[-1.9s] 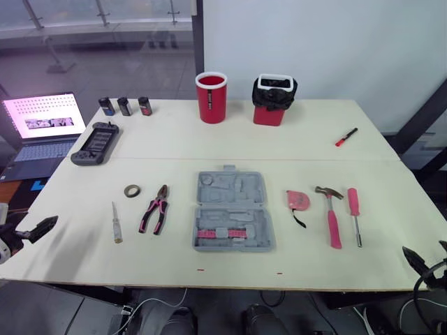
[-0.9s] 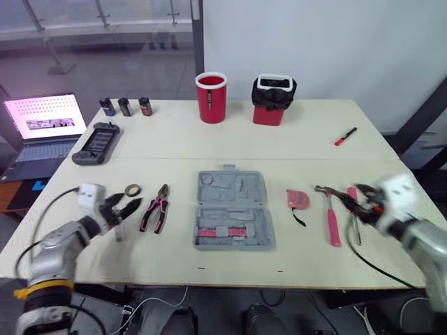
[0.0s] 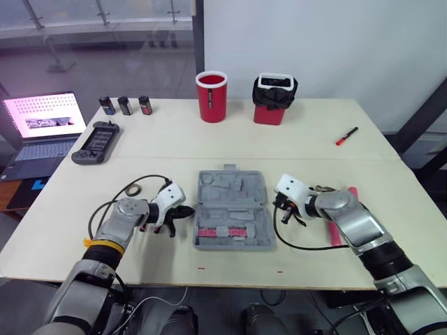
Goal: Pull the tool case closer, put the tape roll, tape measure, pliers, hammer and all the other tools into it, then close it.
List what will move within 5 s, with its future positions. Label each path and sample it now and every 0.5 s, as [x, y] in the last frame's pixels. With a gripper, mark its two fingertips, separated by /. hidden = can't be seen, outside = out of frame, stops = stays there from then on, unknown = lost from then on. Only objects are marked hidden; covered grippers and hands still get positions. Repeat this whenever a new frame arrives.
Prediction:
grey tool case: [233, 211] [233, 214] [224, 234] [218, 247] [217, 251] [217, 250] [218, 250] [229, 255] [237, 257] stops
black tape roll: [133, 191] [133, 191] [133, 191] [133, 191] [131, 191] [130, 192] [134, 190] [140, 188] [142, 188] [140, 188] [137, 189]
left gripper: [195, 211]/[192, 208] [196, 215]/[194, 212] [187, 232]/[185, 228] [184, 238]/[182, 235] [177, 244]/[174, 240] [173, 247]/[171, 243] [179, 245]/[177, 242] [193, 248]/[190, 245] [202, 248]/[199, 245] stops
right gripper: [273, 203]/[277, 199] [262, 209]/[265, 205] [254, 226]/[257, 222] [252, 239]/[255, 235] [256, 240]/[259, 236] [256, 245]/[258, 241] [252, 243]/[255, 239] [263, 247]/[265, 243] [271, 249]/[273, 245] [271, 249]/[274, 245] [267, 248]/[270, 244]

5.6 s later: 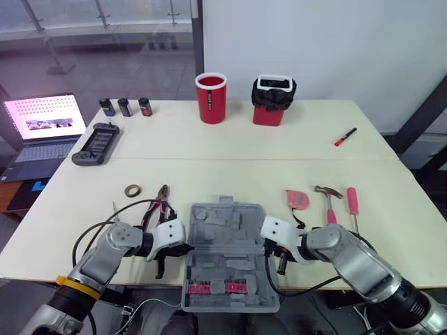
black tape roll: [133, 190] [133, 190] [133, 190] [133, 190] [133, 190] [133, 190] [134, 189] [135, 188] [137, 185] [141, 179] [144, 174]
left gripper: [194, 248]/[191, 246] [146, 241]/[142, 238] [64, 232]/[54, 229] [56, 248]/[28, 241] [100, 205]/[76, 197] [129, 207]/[113, 191] [147, 204]/[134, 186] [151, 201]/[139, 185] [152, 195]/[142, 183] [152, 188]/[145, 179] [152, 181]/[148, 176]
right gripper: [263, 246]/[265, 242] [305, 241]/[309, 236] [366, 237]/[375, 229] [365, 249]/[388, 228] [293, 219]/[309, 190] [252, 219]/[265, 190] [237, 222]/[250, 193] [241, 223]/[256, 195] [244, 223]/[259, 195] stops

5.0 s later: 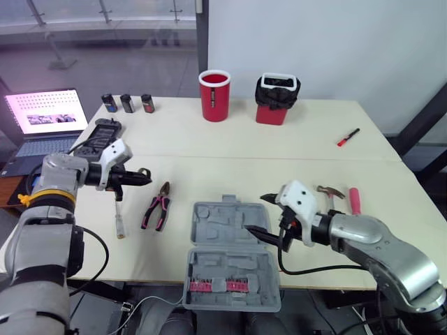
black tape roll: [144, 174] [183, 198] [204, 207] [201, 213] stops
left gripper: [152, 181]/[148, 176] [186, 208]/[186, 201] [205, 218]/[206, 210] [201, 225]/[203, 216] [202, 224]/[205, 215] [202, 222]/[207, 210] [202, 219]/[209, 198] [204, 202]/[205, 190] [207, 206]/[207, 195] stops
right gripper: [244, 226]/[260, 198] [230, 228]/[244, 198] [226, 226]/[240, 197] [229, 225]/[244, 197] [230, 224]/[245, 196] [230, 225]/[245, 197] [230, 225]/[245, 198] stops

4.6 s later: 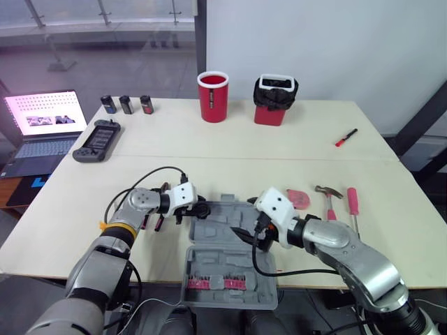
pink tape measure: [299, 200] [299, 200] [299, 200] [299, 200] [299, 200] [299, 200] [299, 200] hidden [302, 197] [296, 222] [293, 253]
left gripper: [207, 211]/[206, 200] [206, 208]/[205, 196] [174, 195]/[172, 186] [114, 215]/[102, 204] [47, 260]/[23, 244] [124, 237]/[104, 217] [171, 260]/[163, 227] [178, 257]/[169, 223] [182, 259]/[174, 225] [186, 261]/[179, 227] [191, 265]/[184, 229]
right gripper: [230, 228]/[247, 200] [231, 227]/[247, 200] [260, 223]/[280, 199] [316, 229]/[341, 209] [376, 243]/[407, 225] [305, 242]/[332, 225] [277, 215]/[307, 211] [283, 210]/[310, 209] [293, 208]/[302, 208] [294, 238]/[299, 238] [293, 274]/[298, 273]

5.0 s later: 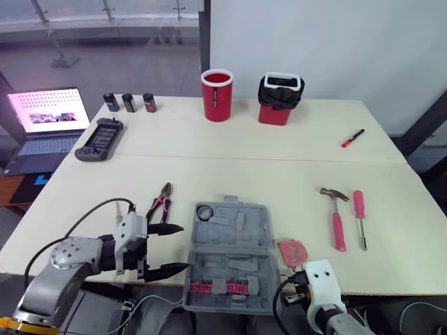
pink tape measure: [293, 253] [291, 251] [291, 251] [291, 241] [290, 230] [283, 220] [256, 210] [253, 213] stops
left gripper: [191, 265]/[184, 229] [192, 265]/[186, 229] [194, 264]/[188, 229] [192, 261]/[185, 227] [190, 259]/[181, 225] [188, 254]/[178, 222] [184, 243]/[174, 213] [187, 242]/[176, 212] [189, 243]/[178, 213] stops
right gripper: [293, 274]/[298, 273] [288, 267]/[311, 266] [302, 260]/[294, 226] [299, 251]/[291, 220] [295, 243]/[289, 213] [286, 233]/[281, 206] [260, 221]/[259, 201] [255, 222]/[254, 203] [256, 225]/[255, 205] [253, 223]/[255, 203] [251, 218]/[256, 201]

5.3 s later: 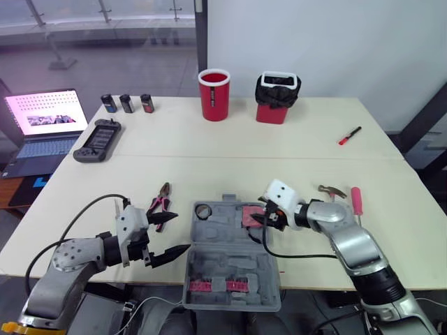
right gripper: [250, 215]/[258, 199] [249, 223]/[258, 209] [248, 223]/[257, 208] [246, 225]/[254, 210] [244, 224]/[252, 210] [245, 220]/[255, 206] [248, 228]/[260, 214] [248, 227]/[259, 212] [251, 227]/[255, 212] [255, 227]/[251, 212] [257, 228]/[249, 211]

